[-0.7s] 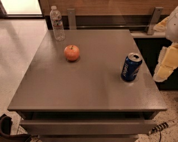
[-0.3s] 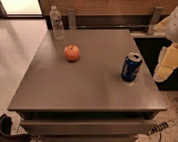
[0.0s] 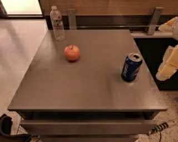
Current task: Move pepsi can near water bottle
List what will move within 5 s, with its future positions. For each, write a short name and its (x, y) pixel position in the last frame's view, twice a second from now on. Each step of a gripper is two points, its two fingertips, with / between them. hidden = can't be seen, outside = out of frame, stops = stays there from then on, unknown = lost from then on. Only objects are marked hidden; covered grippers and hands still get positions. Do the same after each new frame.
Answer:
robot gripper: (159, 78)/(160, 28) (154, 76)/(160, 31) (150, 78)/(159, 35) (149, 81)/(158, 37) (147, 81)/(157, 39) (144, 82)/(154, 44) (137, 84)/(148, 52) (133, 86)/(142, 53) (128, 81)/(136, 57) (124, 75)/(132, 60) (123, 74)/(131, 61)

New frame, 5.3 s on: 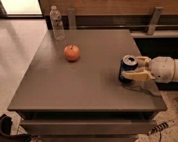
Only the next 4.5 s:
blue pepsi can: (128, 69) (124, 63) (115, 50) (99, 37) (86, 29) (80, 29) (75, 30) (73, 32) (72, 33) (71, 33)
robot gripper: (123, 74)/(130, 61) (119, 67)/(126, 55) (111, 52)/(117, 43) (95, 38)/(101, 30) (81, 29)/(87, 23) (76, 30)/(81, 24) (70, 31)/(76, 24) (68, 33)/(74, 26) (67, 33)/(73, 27) (66, 33)/(72, 27)

